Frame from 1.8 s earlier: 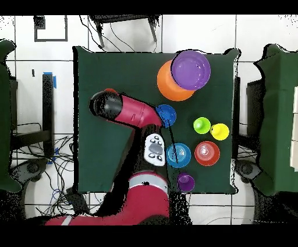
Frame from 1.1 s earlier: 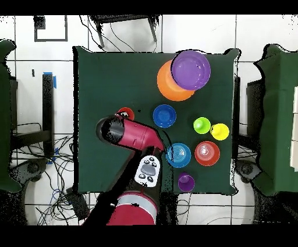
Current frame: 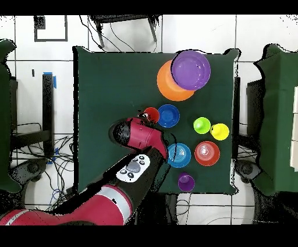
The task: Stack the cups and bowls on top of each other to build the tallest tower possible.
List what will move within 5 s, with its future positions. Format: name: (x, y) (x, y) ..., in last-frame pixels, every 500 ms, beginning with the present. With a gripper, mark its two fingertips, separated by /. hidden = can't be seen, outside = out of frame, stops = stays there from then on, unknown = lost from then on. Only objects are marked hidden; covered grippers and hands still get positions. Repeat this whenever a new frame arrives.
small red cup: (151, 116) (155, 113) (153, 109) (149, 106) (150, 107) (151, 108) (146, 111) (146, 112) hidden (146, 112) (146, 112)
gripper: (156, 122)/(156, 122) (161, 120)/(161, 120) (160, 116)/(160, 116) (155, 113)/(155, 113) (154, 113)/(154, 113) (154, 111)/(155, 119) (153, 110)/(155, 118) (152, 104)/(153, 113) (148, 100)/(149, 110) (169, 88)/(170, 99) (202, 64)/(201, 75)

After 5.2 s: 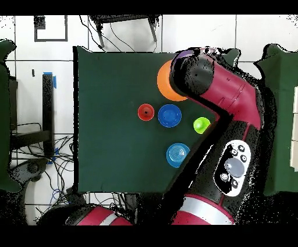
gripper: (210, 56)/(209, 68) (208, 38)/(208, 50) (196, 30)/(196, 42) (192, 31)/(193, 42) (194, 32)/(194, 44) (194, 43)/(193, 55) (188, 53)/(187, 64) (185, 58)/(184, 69) (187, 59)/(186, 70) (188, 61)/(187, 72) (190, 61)/(188, 71)

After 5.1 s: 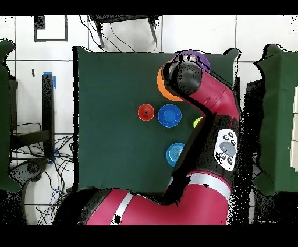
large purple bowl: (191, 70) (191, 70) (191, 70) (191, 71) (188, 74) (185, 77) stops
gripper: (190, 61)/(188, 72) (189, 59)/(187, 70) (190, 59)/(189, 69) (190, 63)/(188, 73) (182, 76)/(181, 86) (179, 78)/(178, 88) (179, 78)/(178, 87) (179, 78)/(178, 87) (184, 68)/(183, 78) (186, 62)/(185, 72) (175, 59)/(174, 70)

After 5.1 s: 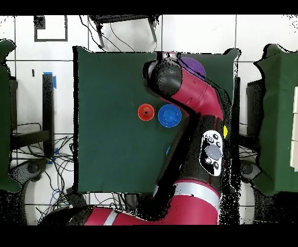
gripper: (169, 56)/(168, 68) (158, 56)/(158, 67) (150, 67)/(149, 77) (141, 77)/(141, 86) (138, 83)/(139, 93) (146, 94)/(145, 103) (152, 99)/(152, 108) (156, 99)/(156, 107) (151, 103)/(151, 109) (148, 105)/(148, 105) (148, 104)/(148, 104)

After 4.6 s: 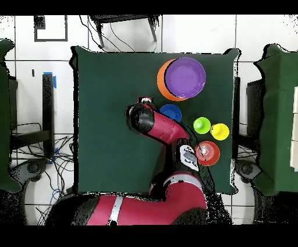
small red cup: hidden hidden (153, 103) hidden (198, 59) (193, 60) (190, 65) (189, 69) (188, 71) (185, 71) (182, 72)
gripper: (148, 105)/(148, 105) (148, 104)/(148, 104) (159, 88)/(159, 88) (189, 58)/(189, 58) (202, 45)/(202, 45) (195, 46)/(195, 46) (192, 53)/(192, 53) (191, 57)/(191, 57) (192, 59)/(192, 59) (188, 58)/(188, 58) (185, 60)/(185, 60)

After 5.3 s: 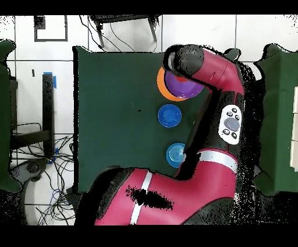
small red cup: (182, 73) (184, 76) (183, 78) (180, 78) (180, 78) (180, 78) (181, 78) (183, 82) (185, 87) stops
gripper: (184, 61)/(184, 61) (186, 65)/(186, 65) (185, 65)/(185, 68) (184, 61)/(184, 71) (184, 61)/(185, 71) (184, 62)/(184, 71) (184, 67)/(184, 67) (186, 72)/(186, 72) (187, 77)/(187, 77) (186, 76)/(186, 78) (184, 72)/(184, 81)

